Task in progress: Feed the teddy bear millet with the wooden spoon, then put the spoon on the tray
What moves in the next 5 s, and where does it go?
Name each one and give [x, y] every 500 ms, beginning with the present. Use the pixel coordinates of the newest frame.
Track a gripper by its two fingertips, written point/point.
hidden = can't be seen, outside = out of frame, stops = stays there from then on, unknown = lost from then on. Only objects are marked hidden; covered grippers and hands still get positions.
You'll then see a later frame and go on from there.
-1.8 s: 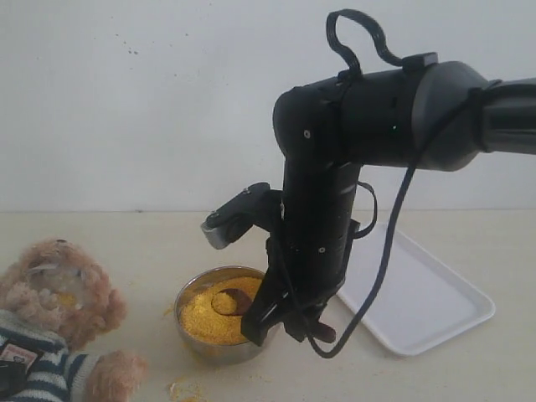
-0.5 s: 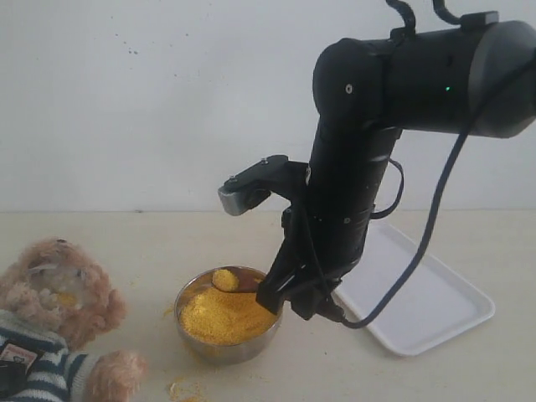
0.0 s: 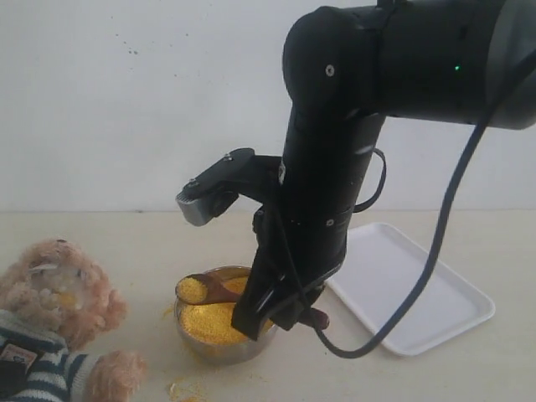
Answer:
wooden spoon: [252, 303] [185, 278] [136, 290] [128, 293] [121, 296] hidden hidden hidden [102, 267] [114, 248] hidden
robot's right gripper: [283, 321]/[291, 307] [223, 300]/[233, 285] [174, 309]/[186, 292] [152, 311]/[163, 294] [164, 312]/[169, 293] [149, 298]/[151, 278] [158, 297]/[157, 277] [148, 277]/[145, 257] [144, 274]/[142, 253] [163, 259]/[162, 240] [192, 236]/[196, 217]

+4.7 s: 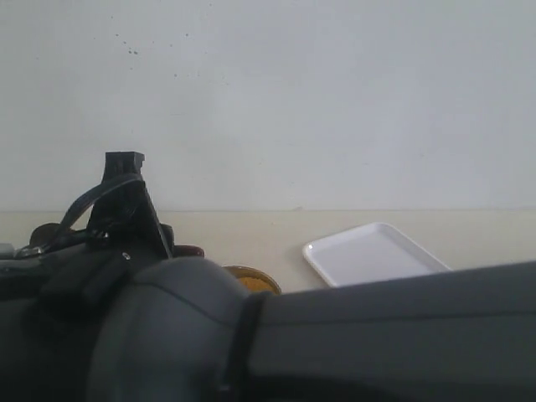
wooden spoon: [117, 245] hidden [285, 230] [271, 268] hidden hidden hidden hidden hidden [261, 322] [268, 310]
robot's right gripper: [165, 258]/[165, 238] [241, 213]/[247, 196] [313, 242]/[317, 227] [307, 284]/[309, 269] [328, 284]/[327, 269] [317, 271]/[314, 257] [313, 284]/[310, 270] [307, 305]/[306, 289] [290, 324]/[291, 308] [289, 341]/[293, 325] [291, 329]/[299, 316]

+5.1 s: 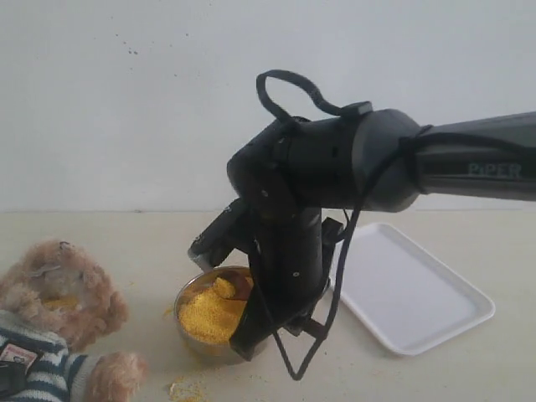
wooden spoon: [270, 307] [260, 309] [259, 316] [217, 316] [152, 289] [140, 292] [121, 298] [114, 296] [107, 293] hidden hidden
robot's right gripper: [294, 327]/[302, 314] [280, 332]/[291, 324] [281, 340]/[292, 331] [258, 344]/[268, 329] [191, 318]/[203, 301] [179, 315]/[191, 297] [159, 326]/[170, 308] [156, 328]/[164, 310] [174, 294]/[176, 275] [166, 297]/[167, 278] [165, 284]/[166, 265]

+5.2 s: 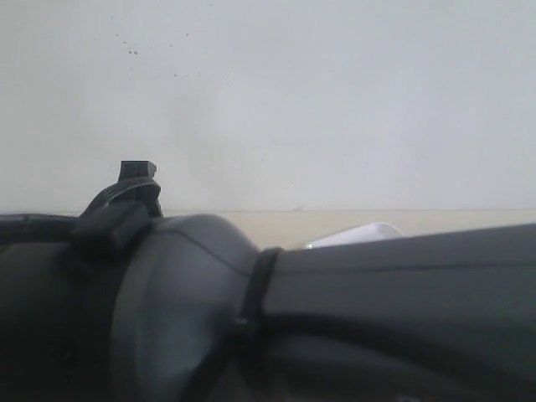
wooden spoon: hidden [109, 263] hidden [375, 224] [374, 241] [373, 269] [374, 282] stops
robot's right gripper: [168, 275]/[169, 255] [173, 285]/[174, 265] [172, 265]/[176, 245] [297, 264]/[307, 248] [421, 268]/[433, 263] [384, 292]/[395, 288] [386, 308]/[397, 303] [377, 308]/[398, 299] [378, 264]/[402, 257] [409, 239]/[434, 238] [517, 284]/[517, 284]

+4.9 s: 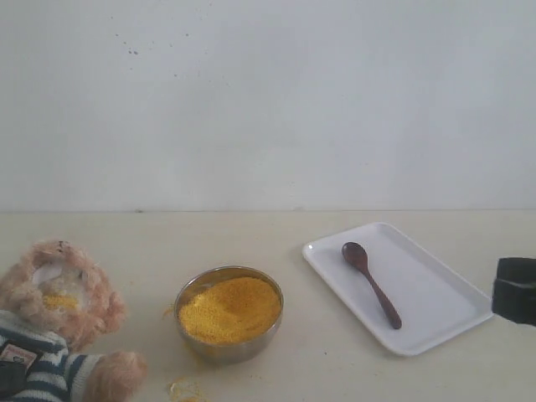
robot's left gripper: [11, 387]/[31, 373] [11, 387]/[31, 373] [11, 387]/[31, 373] [11, 387]/[31, 373] [11, 387]/[31, 373] [11, 387]/[31, 373] [11, 387]/[31, 373] [14, 387]/[33, 373] [25, 375]/[43, 356] [35, 373]/[52, 353] [31, 388]/[56, 359]
robot's right gripper: [498, 271]/[498, 271] outside outside outside outside outside stops

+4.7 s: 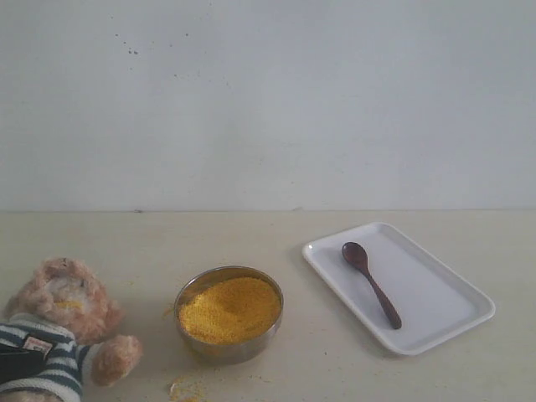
robot's left gripper: [35, 380]/[52, 360] [29, 388]/[56, 354] outside outside outside outside outside outside stops

